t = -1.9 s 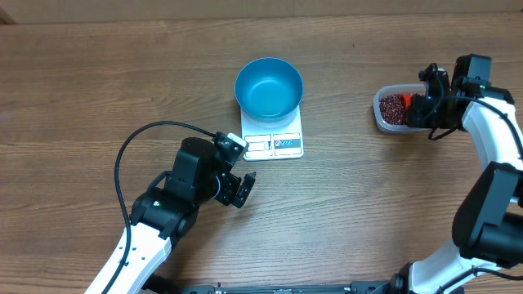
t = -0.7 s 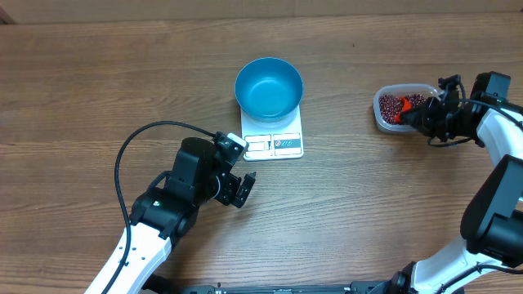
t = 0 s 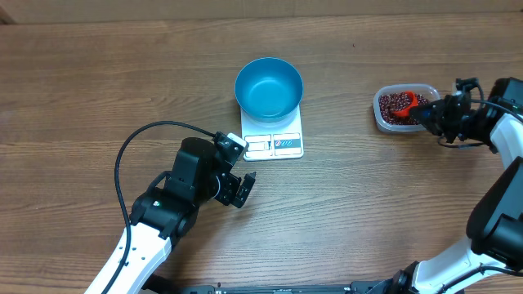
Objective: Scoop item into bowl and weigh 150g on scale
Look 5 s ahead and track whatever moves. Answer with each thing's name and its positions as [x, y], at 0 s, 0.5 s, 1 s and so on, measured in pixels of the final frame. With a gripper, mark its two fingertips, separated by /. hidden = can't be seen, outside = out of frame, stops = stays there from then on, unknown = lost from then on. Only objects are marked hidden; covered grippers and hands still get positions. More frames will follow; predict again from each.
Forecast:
orange measuring scoop: [407, 106] [410, 106] [422, 101] [411, 89] [360, 73] [308, 67] [275, 80] [274, 90] hidden hidden hidden
robot's right gripper: [411, 112]/[411, 112] [418, 115]/[418, 115] [430, 113]/[430, 113] [424, 105]/[424, 105] [378, 91]/[378, 91] [309, 75]/[309, 75] [284, 87]/[284, 87] [279, 93]/[279, 93] [280, 90]/[280, 90] [281, 89]/[281, 89] [301, 79]/[301, 79]

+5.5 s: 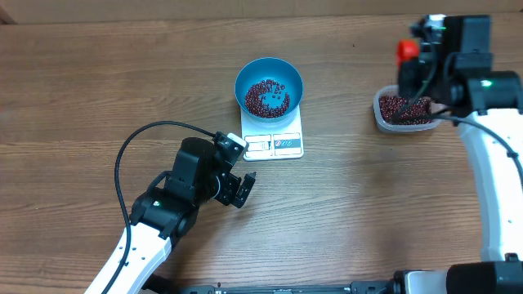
orange measuring scoop: [408, 56] [415, 90] hidden hidden hidden [397, 107] [399, 107] [401, 107] [411, 106] [415, 100] [382, 85]
robot's right gripper: [408, 73]/[408, 73] [416, 106]/[416, 106] [414, 115]/[414, 115] [404, 113]/[404, 113] [389, 116]/[389, 116] [398, 113]/[398, 113] [394, 117]/[394, 117] [399, 114]/[399, 114] [417, 116]/[417, 116] [424, 113]/[424, 113] [390, 105]/[390, 105]

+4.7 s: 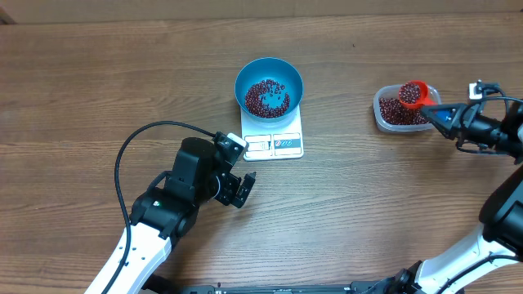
orange measuring scoop: [416, 96] [359, 77] [300, 79] [278, 85] [273, 75] hidden [328, 47] [408, 61] hidden hidden hidden
robot's right gripper: [420, 110]/[420, 110] [369, 94]/[369, 94] [306, 87]/[306, 87] [281, 98]/[281, 98] [281, 92]/[281, 92] [286, 88]/[286, 88] [315, 71]/[315, 71] [419, 82]/[419, 82] [433, 109]/[433, 109] [430, 112]/[430, 112] [425, 115]/[425, 115]

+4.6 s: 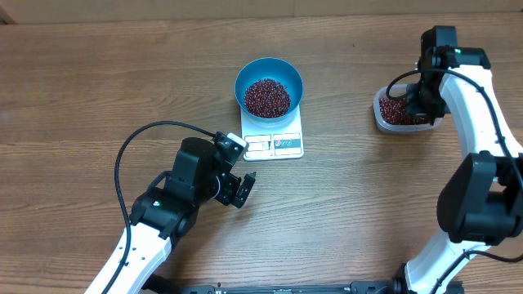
orange measuring scoop: hidden hidden hidden hidden [405, 106] [403, 106] [404, 106] [410, 105] [393, 102] [344, 94] [294, 86]
robot's right gripper: [428, 114]/[428, 114] [423, 117]/[423, 117] [402, 119]/[402, 119] [398, 117]/[398, 117] [401, 122]/[401, 122] [395, 121]/[395, 121] [400, 118]/[400, 118] [409, 120]/[409, 120] [411, 120]/[411, 120] [373, 102]/[373, 102] [299, 98]/[299, 98]

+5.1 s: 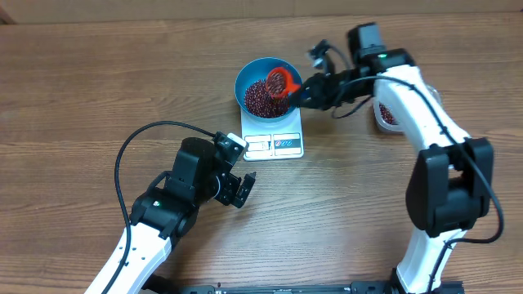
orange measuring scoop: [284, 85] [274, 76] hidden hidden [352, 60] [393, 83] [408, 103] stops
robot's right gripper: [290, 102]/[290, 102] [280, 97]/[280, 97] [286, 96]/[286, 96] [294, 87]/[294, 87] [361, 82]/[361, 82] [415, 102]/[415, 102] [407, 122]/[407, 122] [406, 122]/[406, 122] [405, 122]/[405, 122] [400, 122]/[400, 122] [397, 122]/[397, 122]

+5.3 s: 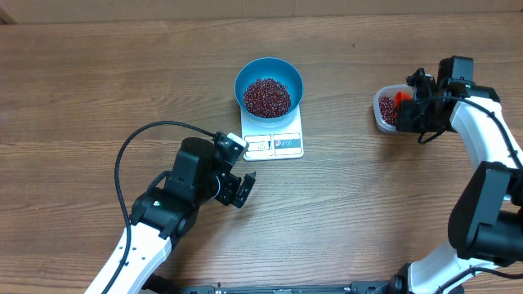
orange measuring scoop: [402, 104] [399, 105] [396, 106] [400, 107] [411, 102] [392, 93] [329, 79] [300, 82] [274, 83] [293, 71] [313, 59]
robot's right gripper: [395, 123]/[395, 123] [390, 123]/[390, 123] [388, 123]/[388, 123] [399, 122]/[399, 122] [413, 116]/[413, 116] [400, 109]/[400, 109] [329, 98]/[329, 98] [287, 105]/[287, 105] [280, 103]/[280, 103] [284, 98]/[284, 98] [296, 86]/[296, 86]

